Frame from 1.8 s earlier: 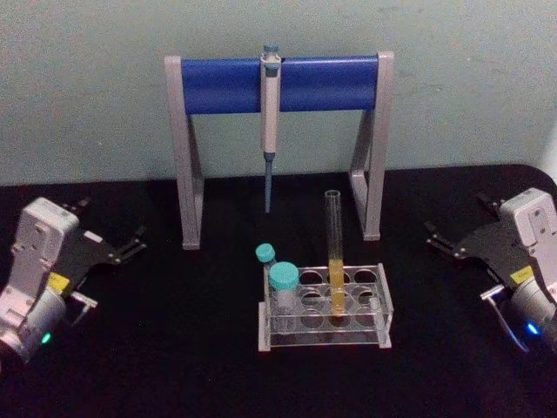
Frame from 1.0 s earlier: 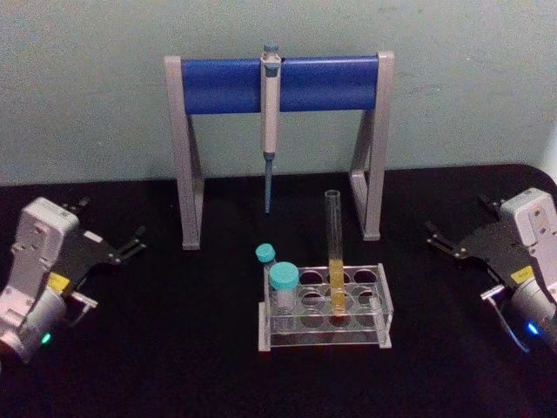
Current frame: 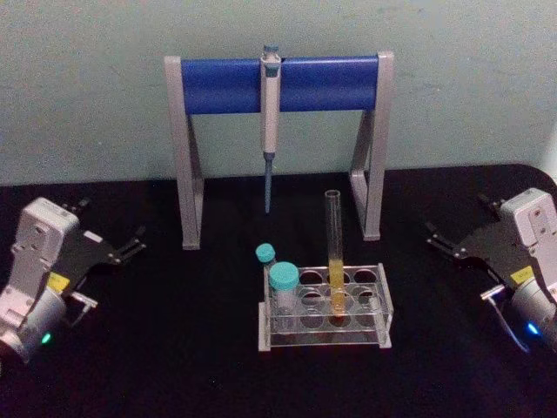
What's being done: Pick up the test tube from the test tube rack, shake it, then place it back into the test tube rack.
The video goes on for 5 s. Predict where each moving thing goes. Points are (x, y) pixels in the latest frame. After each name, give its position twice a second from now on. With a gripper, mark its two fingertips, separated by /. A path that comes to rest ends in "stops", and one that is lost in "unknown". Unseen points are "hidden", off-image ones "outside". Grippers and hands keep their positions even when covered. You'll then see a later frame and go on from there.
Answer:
robot's right gripper: (432, 223)/(481, 196) (432, 223)/(481, 196) (426, 228)/(475, 200) (394, 251)/(439, 222) (352, 262)/(393, 231) (318, 248)/(357, 216) (310, 244)/(349, 213) (313, 241)/(346, 215) (322, 234)/(338, 221) (327, 232)/(336, 224) (330, 225)/(339, 217)

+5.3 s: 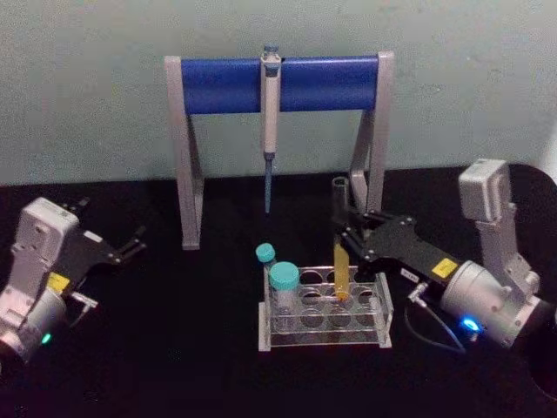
glass test tube with yellow liquid: (341, 239) (352, 202) (352, 193) (360, 212) (364, 220) (357, 200) (358, 187) (372, 199) (377, 214) (368, 206) (359, 197)
robot's right gripper: (338, 217)/(348, 209) (354, 181)/(364, 173) (349, 172)/(360, 164) (380, 179)/(390, 171) (350, 212)/(359, 202) (335, 181)/(345, 173) (360, 166)/(371, 159) (380, 169)/(391, 162) (372, 213)/(382, 204) (330, 206)/(340, 197) (347, 172)/(357, 165)

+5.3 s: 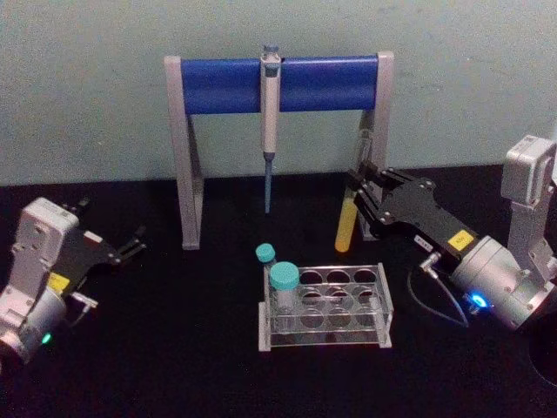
glass test tube with yellow liquid: (353, 192) (361, 189) (371, 212) (348, 240) (323, 209) (349, 194) (351, 193) (353, 193) (354, 192) (354, 196) (352, 215)
robot's right gripper: (355, 170)/(366, 163) (356, 169)/(367, 162) (382, 186)/(392, 178) (348, 220)/(358, 211) (323, 190)/(333, 182) (350, 173)/(360, 166) (355, 173)/(365, 166) (354, 173)/(364, 166) (355, 171)/(366, 164) (356, 172)/(366, 165) (355, 194)/(365, 186)

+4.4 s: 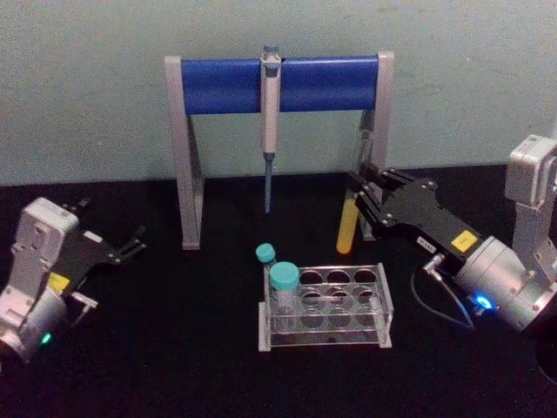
glass test tube with yellow liquid: (354, 192) (353, 211) (350, 221) (348, 228) (347, 238) (346, 249) (345, 259) (343, 261) (343, 261) (342, 255) (342, 254)
robot's right gripper: (356, 172)/(366, 164) (355, 188)/(365, 181) (351, 204)/(361, 197) (349, 206)/(359, 198) (348, 216)/(358, 209) (349, 228)/(359, 222) (347, 240)/(357, 234) (345, 243)/(354, 236) (344, 243)/(354, 236) (333, 248)/(362, 228) (327, 254)/(369, 225)

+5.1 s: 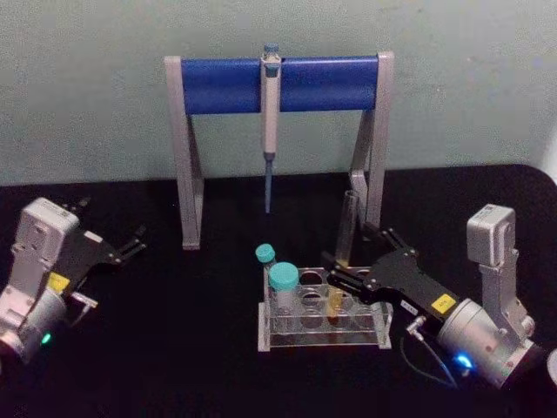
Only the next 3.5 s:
robot's right gripper: (327, 254)/(369, 225) (359, 258)/(404, 228) (412, 258)/(463, 238) (402, 281)/(452, 261) stops

